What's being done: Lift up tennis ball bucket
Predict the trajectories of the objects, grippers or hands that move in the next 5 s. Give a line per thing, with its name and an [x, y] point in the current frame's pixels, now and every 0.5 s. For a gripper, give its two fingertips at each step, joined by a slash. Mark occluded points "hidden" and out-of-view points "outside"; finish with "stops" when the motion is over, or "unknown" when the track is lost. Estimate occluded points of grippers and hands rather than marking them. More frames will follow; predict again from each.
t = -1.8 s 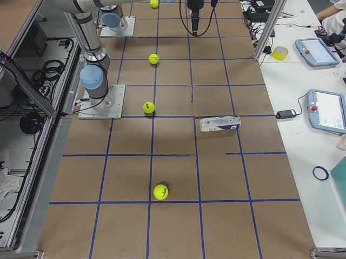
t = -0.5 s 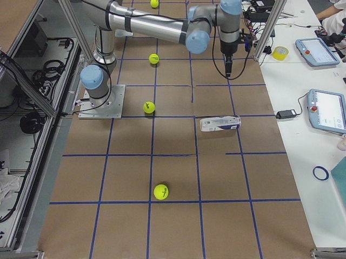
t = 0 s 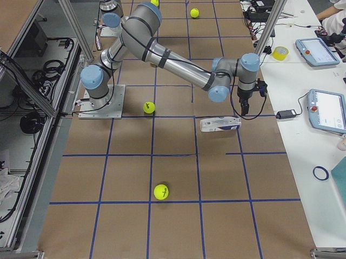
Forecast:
clear tennis ball can with white label: [220, 124] [219, 124] [219, 124] [219, 123] [219, 114] [219, 92] [213, 70] [207, 50] [203, 50] [199, 50] [198, 50]
robot's right gripper: [241, 102]/[243, 115] [238, 114]/[240, 126] [235, 116]/[238, 128] [232, 116]/[236, 127] [233, 110]/[238, 120] [231, 79]/[238, 87] [220, 52]/[230, 56] [202, 38]/[212, 39] [195, 39]/[204, 39] [194, 35]/[206, 35] [199, 24]/[212, 26]

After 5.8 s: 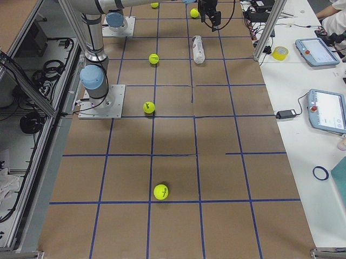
clear tennis ball can with white label: [198, 50] [198, 50] [198, 50] [198, 50] [198, 50] [199, 49] [207, 38] [212, 29] stops
robot's left gripper: outside/[196, 2] [198, 15]/[201, 16] [199, 27]/[202, 27] [197, 34]/[200, 34] [196, 39]/[198, 38] [196, 40]/[198, 40] [207, 30]/[207, 30] [217, 15]/[217, 15] [215, 17]/[215, 17] [212, 23]/[212, 23] [210, 25]/[210, 25]
robot's right gripper: [204, 23]/[214, 31] [198, 28]/[203, 37] [196, 29]/[200, 38] [196, 29]/[200, 39] [196, 30]/[200, 39] [196, 30]/[200, 40] [194, 33]/[198, 43] [194, 33]/[198, 43] [194, 33]/[198, 43] stops

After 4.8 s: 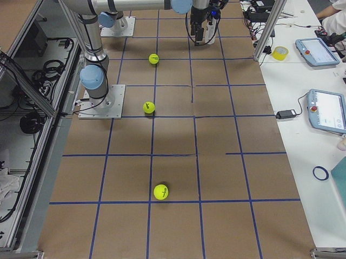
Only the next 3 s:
robot's left gripper: [211, 24]/[211, 24] [209, 27]/[209, 27] [211, 23]/[208, 26] [212, 5]/[207, 12] outside outside outside

